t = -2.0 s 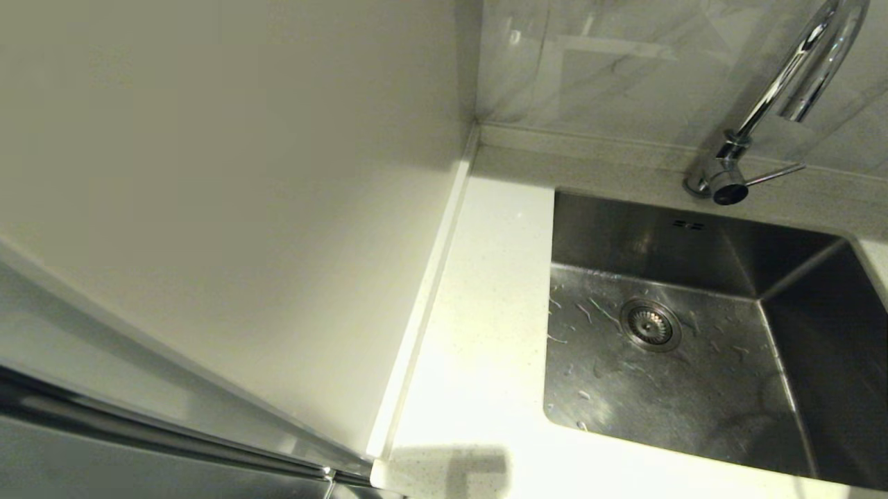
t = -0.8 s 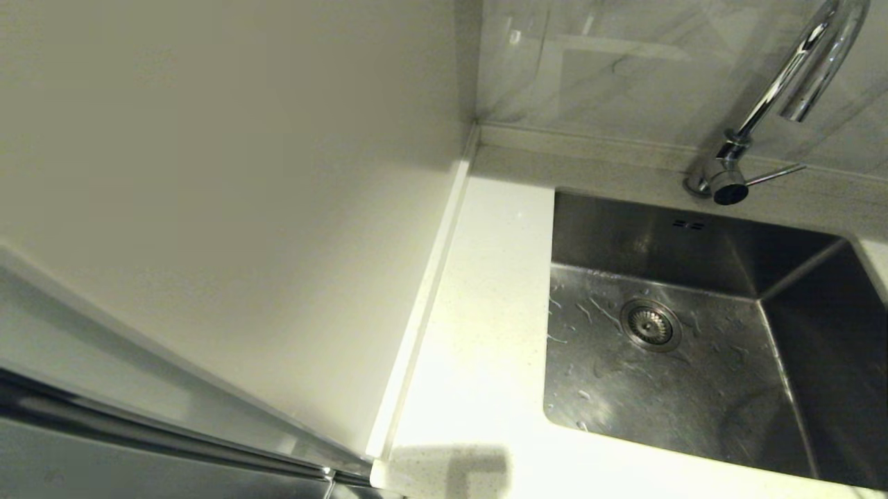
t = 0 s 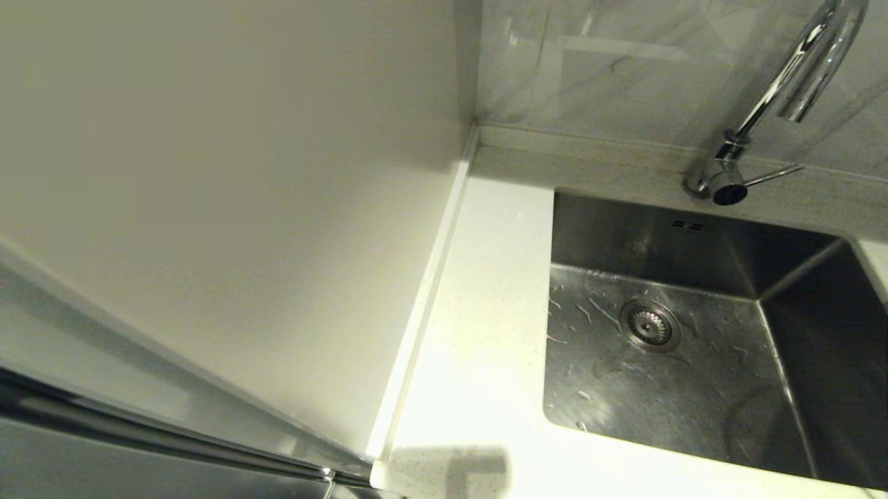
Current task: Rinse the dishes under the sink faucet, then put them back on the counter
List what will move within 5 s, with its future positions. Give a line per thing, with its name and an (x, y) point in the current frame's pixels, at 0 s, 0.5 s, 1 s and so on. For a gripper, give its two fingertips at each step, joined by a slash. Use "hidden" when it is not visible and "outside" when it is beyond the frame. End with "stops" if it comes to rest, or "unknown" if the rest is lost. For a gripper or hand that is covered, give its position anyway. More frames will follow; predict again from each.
pale blue bowl: hidden hidden hidden (876, 366) (834, 343) (794, 321) (785, 320) (775, 330) (770, 336) stops
robot's right gripper: outside outside outside (853, 380)/(854, 379) (794, 372)/(795, 371) (767, 328)/(768, 328) (755, 332)/(756, 332) (742, 343)/(743, 342) stops

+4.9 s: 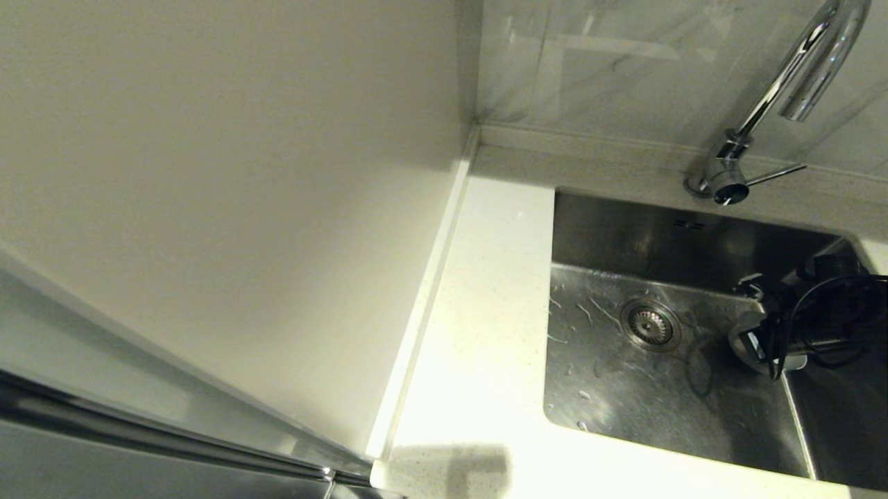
robot's right gripper: (736, 346)/(737, 345) (739, 344)/(740, 343) (733, 343)/(746, 339) (717, 340)/(750, 331) (756, 317)/(806, 308) outside outside outside outside outside outside

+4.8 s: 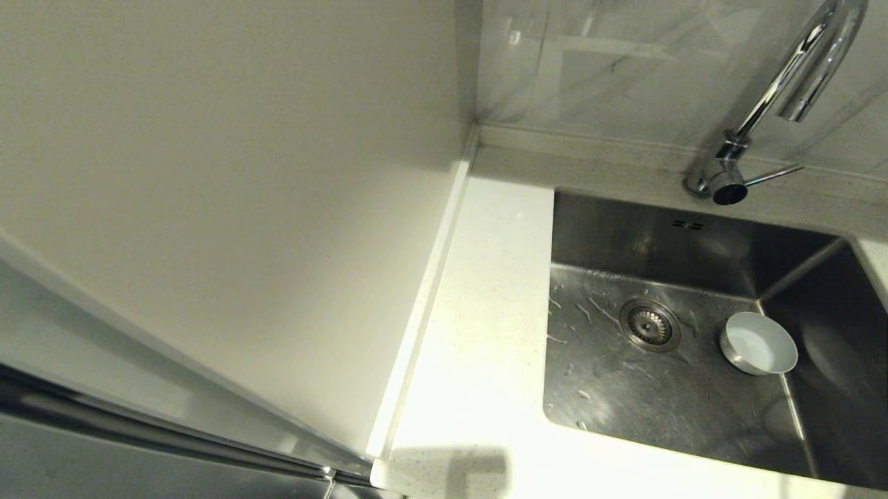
pink bowl: hidden hidden hidden hidden hidden hidden hidden (860, 366) (805, 374) (750, 380) (727, 356)
robot's right gripper: outside outside outside outside outside outside outside (826, 351)/(827, 351) (788, 397)/(789, 397) (725, 379)/(726, 379) (658, 343)/(659, 342)

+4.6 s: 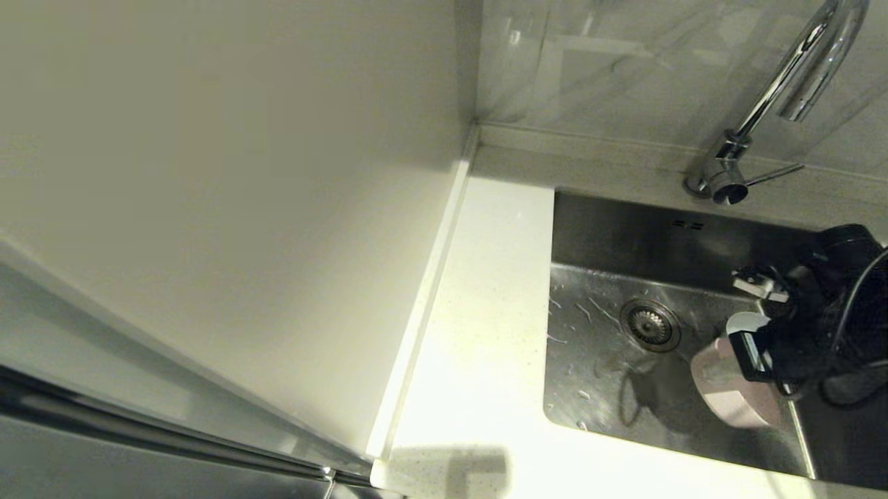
pink bowl: (740, 381) (724, 349) (708, 318) (698, 292) (709, 287) (718, 284) (698, 296) (684, 304) stops
robot's right gripper: (707, 373)/(709, 373) (653, 332)/(654, 332) (647, 293)/(649, 293) (655, 289)/(657, 289) (672, 283)/(674, 283) (682, 279)/(684, 279) (670, 281)/(700, 280) (686, 283)/(738, 283) (881, 313)/outside outside outside

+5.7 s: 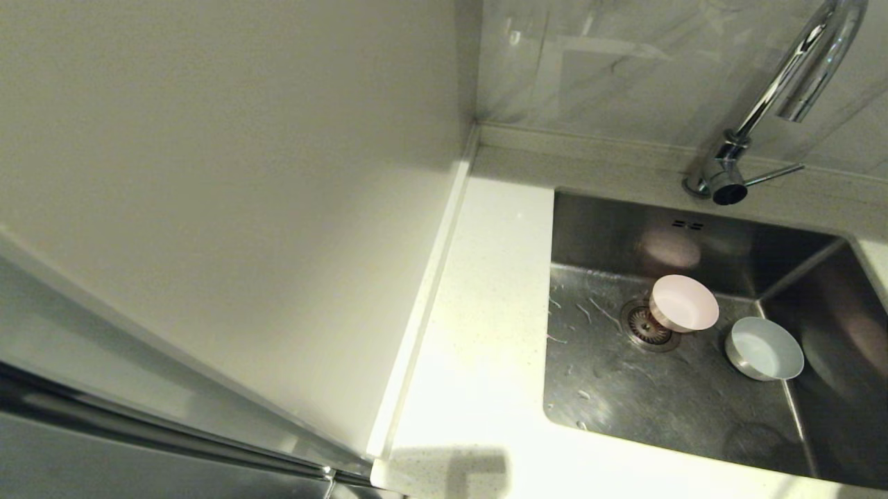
lavender plate: hidden hidden hidden hidden hidden (887, 383) (859, 363) (818, 339) (808, 328) (818, 333) (830, 341)
robot's right gripper: outside outside outside outside outside (881, 413)/(884, 413) (795, 369)/(798, 368) (757, 343)/(759, 342) (739, 318)/(741, 318) (760, 335)/(762, 335) (769, 368)/(771, 368)

